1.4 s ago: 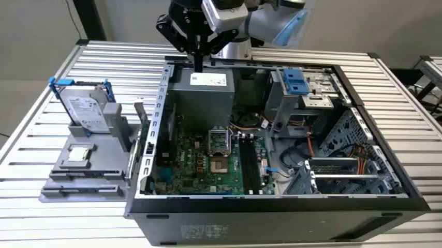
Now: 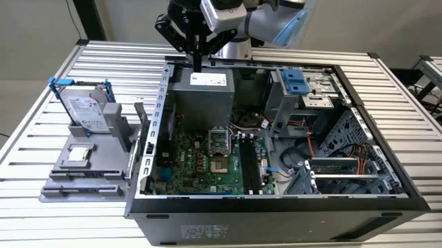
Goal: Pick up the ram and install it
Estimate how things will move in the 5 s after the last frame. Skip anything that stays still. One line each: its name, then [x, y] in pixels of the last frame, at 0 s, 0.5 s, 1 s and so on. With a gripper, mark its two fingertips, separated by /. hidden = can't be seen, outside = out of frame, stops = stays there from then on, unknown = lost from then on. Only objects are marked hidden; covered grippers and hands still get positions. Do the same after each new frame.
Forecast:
gripper: [199, 70]/[199, 70] [195, 70]/[195, 70] [191, 70]/[191, 70] [187, 69]/[187, 69] [183, 69]/[183, 69] [178, 69]/[178, 69] [172, 69]/[172, 69] [167, 68]/[167, 68] [161, 68]/[161, 68] [156, 68]/[156, 68] [150, 67]/[150, 67]

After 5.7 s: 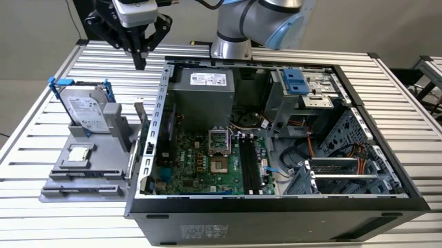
gripper: [143, 67]/[143, 67] [139, 67]/[139, 67] [134, 67]/[134, 67] [129, 66]/[129, 66] [122, 66]/[122, 66] [116, 66]/[116, 66] [110, 66]/[110, 66] [104, 66]/[104, 66] [99, 65]/[99, 65] [93, 65]/[93, 65] [88, 65]/[88, 65]

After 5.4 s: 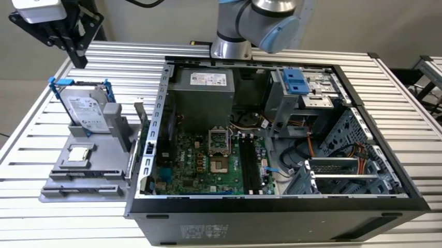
gripper: [83, 65]/[83, 65] [77, 65]/[77, 65] [71, 65]/[71, 65] [66, 64]/[66, 64] [66, 64]/[66, 64] [65, 66]/[65, 66] [64, 68]/[64, 68] [62, 69]/[62, 69] [61, 72]/[61, 72] [59, 74]/[59, 74] [57, 77]/[57, 77]

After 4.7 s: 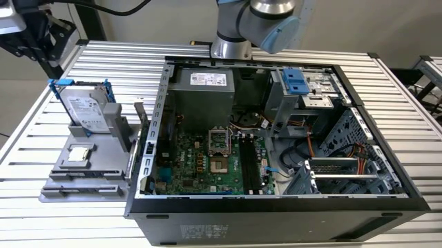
gripper: [58, 76]/[58, 76] [56, 79]/[56, 79] [54, 82]/[54, 82] [52, 85]/[52, 85] [50, 89]/[50, 89] [47, 93]/[47, 93] [44, 98]/[44, 98] [42, 102]/[42, 102] [39, 107]/[39, 107] [35, 112]/[35, 112] [32, 117]/[32, 117]

